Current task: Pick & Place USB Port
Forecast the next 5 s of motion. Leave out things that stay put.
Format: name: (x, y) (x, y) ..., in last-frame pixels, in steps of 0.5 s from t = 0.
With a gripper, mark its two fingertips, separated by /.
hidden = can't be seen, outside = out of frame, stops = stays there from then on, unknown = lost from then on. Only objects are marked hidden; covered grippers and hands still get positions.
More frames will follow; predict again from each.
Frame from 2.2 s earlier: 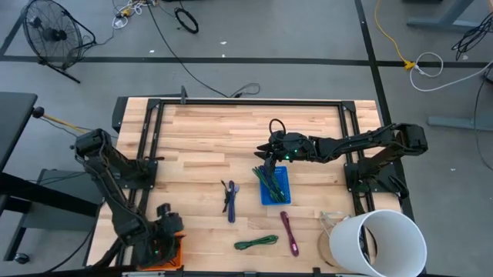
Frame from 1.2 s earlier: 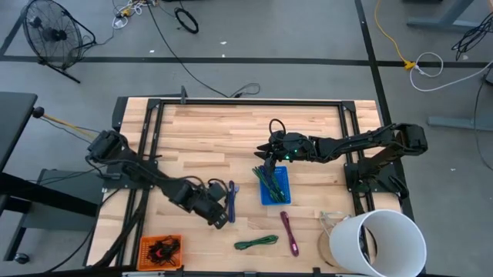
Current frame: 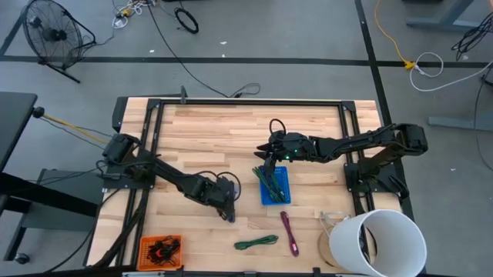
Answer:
black USB cable: hidden hidden (206, 206) (189, 221) (160, 245) (160, 248) (159, 251) (160, 252) (160, 252) hidden (160, 252)
robot's left gripper: (223, 198)/(227, 204) (222, 198)/(222, 199) (221, 194)/(222, 195) (189, 228)/(189, 230) (155, 257)/(155, 259) (154, 257)/(153, 259) (157, 256)/(156, 259) (158, 252)/(156, 260) (172, 242)/(171, 250) (199, 213)/(198, 220) (226, 203)/(222, 208)
robot's right gripper: (254, 153)/(257, 149) (254, 153)/(257, 149) (254, 153)/(257, 149) (254, 154)/(257, 149) (255, 154)/(257, 149) (255, 154)/(257, 149) (255, 154)/(257, 149) (255, 154)/(258, 149) (255, 154)/(258, 149) (254, 163)/(256, 158) (251, 163)/(253, 157)

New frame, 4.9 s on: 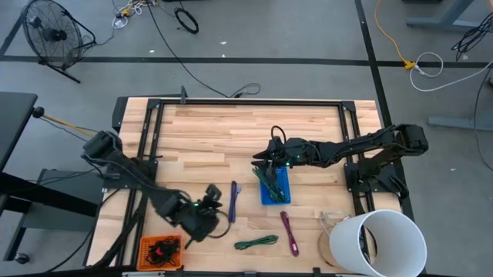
blue USB cable: (233, 201) (233, 201) (233, 201) (233, 200) (233, 194) (247, 175) (245, 170) (242, 164) (240, 158) stops
robot's left gripper: (221, 205)/(218, 210) (229, 206)/(225, 209) (235, 207)/(230, 208) (235, 206)/(232, 207) (234, 203)/(233, 203) (250, 184)/(249, 184) (253, 174)/(253, 175) (246, 168)/(245, 168) (245, 165)/(245, 165) (246, 165)/(246, 165) (250, 164)/(250, 164)
robot's right gripper: (251, 163)/(253, 157) (251, 163)/(253, 157) (251, 163)/(253, 158) (251, 163)/(253, 157) (251, 163)/(253, 157) (251, 163)/(253, 157) (251, 160)/(253, 155) (251, 164)/(252, 159) (251, 173)/(252, 167) stops

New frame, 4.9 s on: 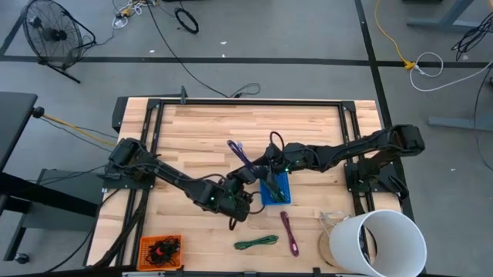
blue USB cable: (243, 158) (242, 156) (248, 154) (262, 168) (272, 179) (271, 181) stops
robot's left gripper: (250, 164)/(249, 164) (249, 161)/(248, 162) (240, 162)/(239, 164) (213, 170)/(213, 174) (203, 173)/(204, 177) stops
robot's right gripper: (249, 174)/(250, 164) (249, 168)/(249, 167) (251, 165)/(251, 165) (270, 182)/(270, 182) (278, 192)/(279, 191) (277, 197)/(280, 192) (273, 196)/(277, 188) (272, 191)/(276, 186) (270, 185)/(271, 184) (276, 206)/(276, 205) (290, 227)/(290, 227)

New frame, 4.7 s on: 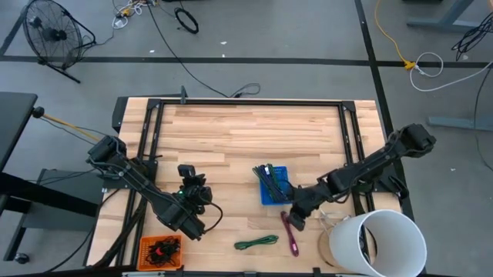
maroon USB cable: (290, 233) (290, 233) (290, 233) (290, 233) (290, 233) (288, 236) (282, 229) (275, 202) (274, 179) stops
robot's left gripper: (204, 173)/(205, 178) (206, 175)/(207, 179) (209, 178)/(211, 183) (210, 183)/(211, 187) (210, 183)/(211, 187) (211, 183)/(212, 188) stops
robot's right gripper: (284, 220)/(285, 219) (292, 230)/(293, 229) (294, 237)/(298, 230) (289, 234)/(294, 226) (286, 233)/(291, 226) (288, 232)/(288, 231) (280, 232)/(280, 232) (270, 201)/(270, 201) (272, 173)/(272, 173) (273, 169)/(273, 169) (273, 174)/(273, 174)

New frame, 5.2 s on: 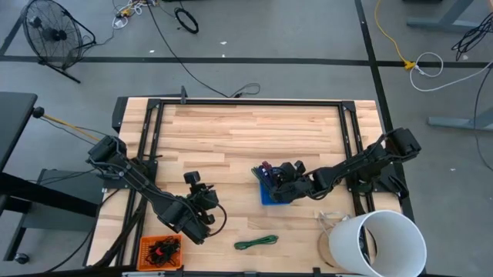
green USB cable: (257, 242) (257, 242) (257, 242) (257, 242) (257, 242) (255, 242) (255, 242) (259, 238) (269, 226) (255, 188) (260, 189)
robot's left gripper: (214, 185)/(215, 189) (215, 186)/(216, 191) (233, 213)/(234, 218) (248, 227)/(248, 231) (251, 238)/(250, 243) (249, 239)/(248, 249) (247, 240)/(246, 250) (250, 237)/(250, 239) (258, 228)/(258, 230) (240, 190)/(241, 192) (248, 192)/(249, 194)
robot's right gripper: (272, 177)/(273, 176) (270, 176)/(276, 170) (269, 175)/(273, 169) (269, 178)/(272, 172) (269, 178)/(272, 172) (269, 178)/(272, 172) (269, 178)/(272, 172) (269, 178)/(272, 172) (269, 178)/(272, 172) (267, 180)/(269, 174) (262, 195)/(262, 187)

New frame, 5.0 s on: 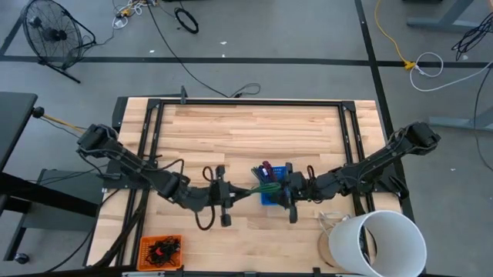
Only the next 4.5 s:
green USB cable: (260, 189) (263, 191) (264, 190) (269, 183) (278, 178) (285, 184) (283, 189) (280, 186) (277, 183) (277, 182)
robot's right gripper: (262, 195)/(262, 187) (263, 197)/(262, 189) (263, 192)/(263, 186) (263, 187)/(263, 186) (281, 174)/(281, 173) (286, 180)/(287, 180) (288, 185)/(288, 185) (287, 184)/(287, 184) (281, 185)/(282, 183) (278, 187)/(282, 180)

